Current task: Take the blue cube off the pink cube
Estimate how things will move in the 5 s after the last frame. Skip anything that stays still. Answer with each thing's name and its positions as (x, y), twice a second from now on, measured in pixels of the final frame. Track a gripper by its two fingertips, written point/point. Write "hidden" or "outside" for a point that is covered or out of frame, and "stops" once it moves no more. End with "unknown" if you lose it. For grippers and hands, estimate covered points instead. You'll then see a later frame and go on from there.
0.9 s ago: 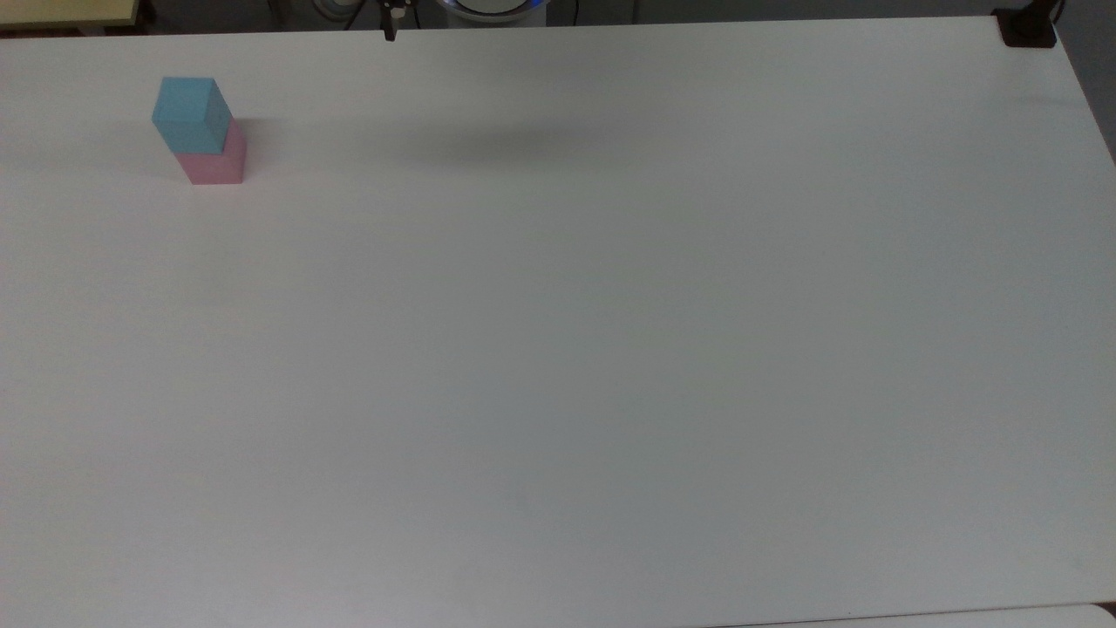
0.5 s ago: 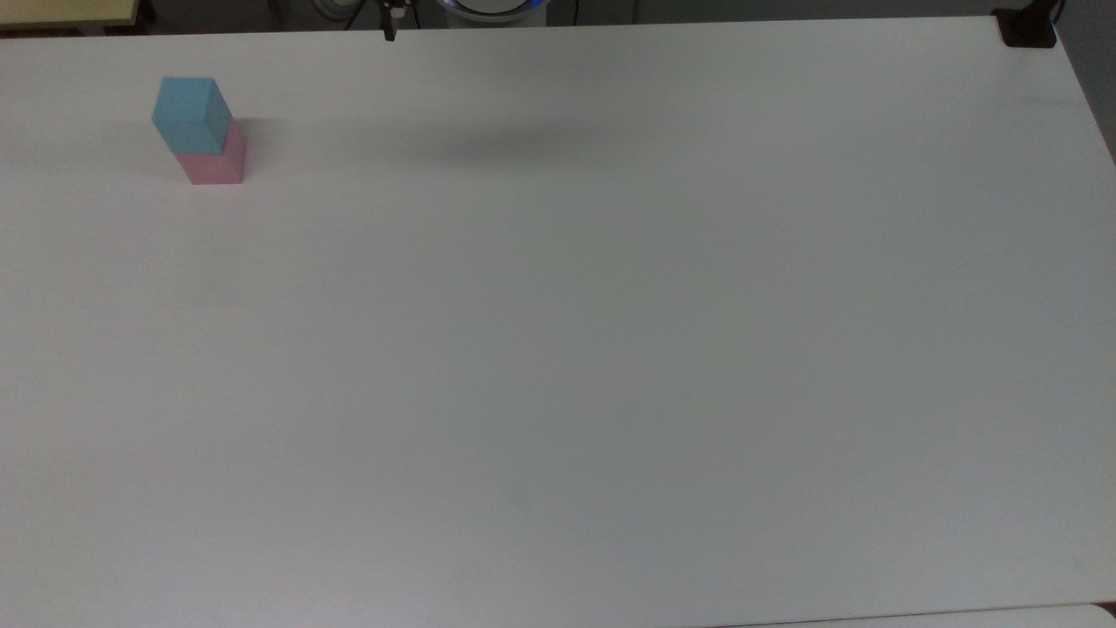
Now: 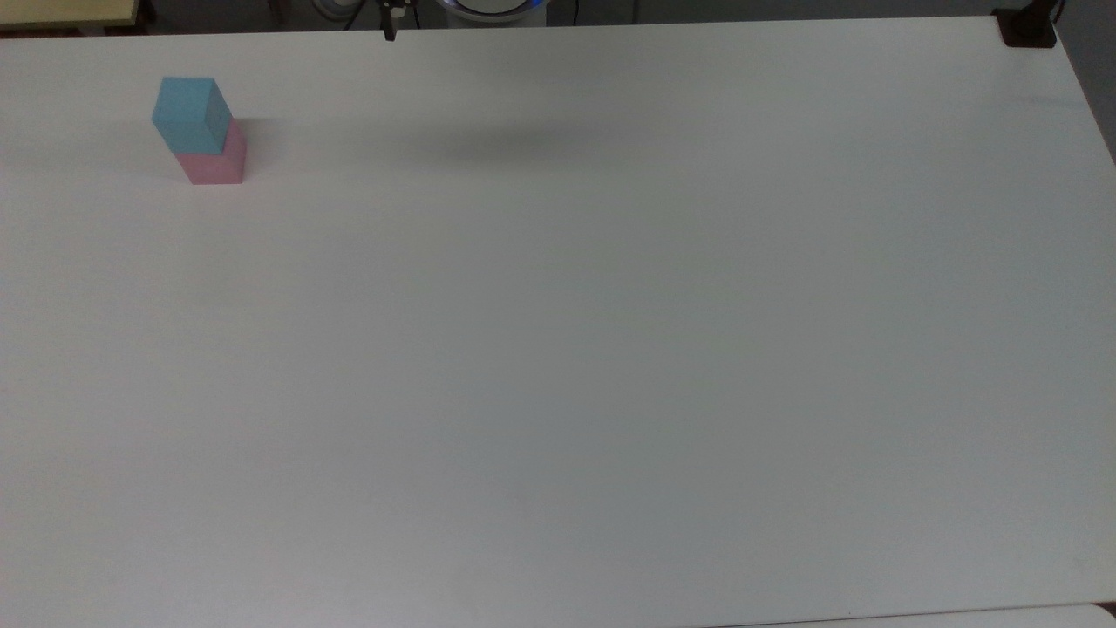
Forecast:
blue cube: (192, 115) (192, 115) (192, 115) (192, 115) (192, 115) (192, 115) (194, 108) (289, 87) (427, 133) (475, 215) (477, 237)
robot gripper: (288, 24)/(391, 40) (238, 14)/(342, 25) (171, 19)/(270, 26) (131, 45)/(222, 51) (133, 74)/(222, 81) (146, 102)/(230, 108) (162, 111)/(229, 118) (260, 91)/(322, 96) (399, 138)/(459, 140) (448, 221)/(502, 221) (446, 246)/(511, 245)

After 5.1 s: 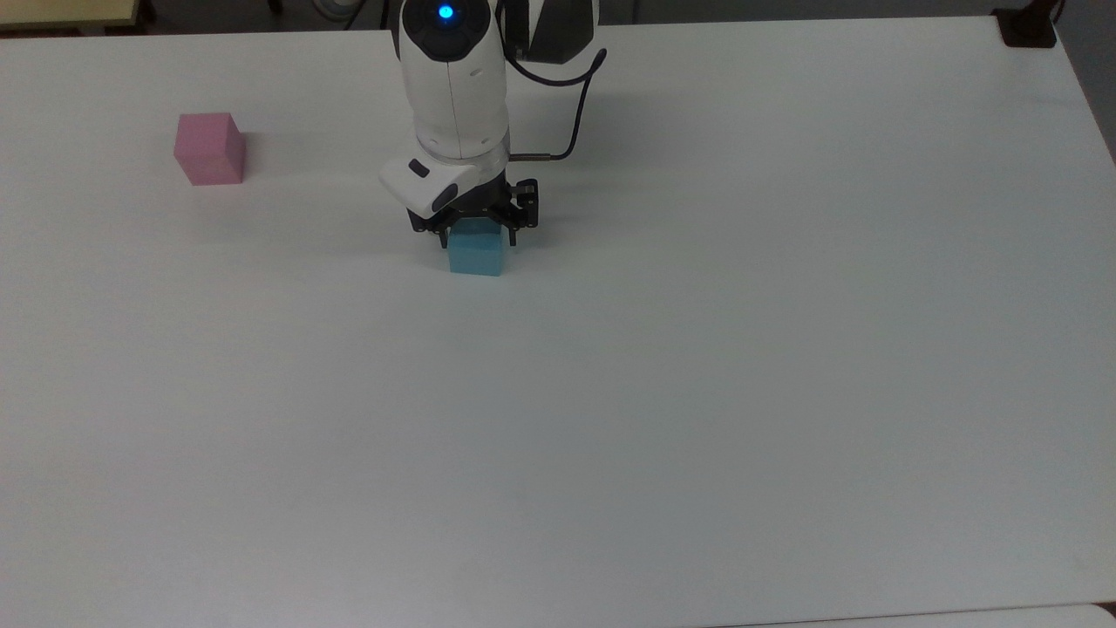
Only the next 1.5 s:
robot gripper: (445, 248)/(513, 246) (393, 173)/(481, 181) (326, 65)/(424, 84) outside

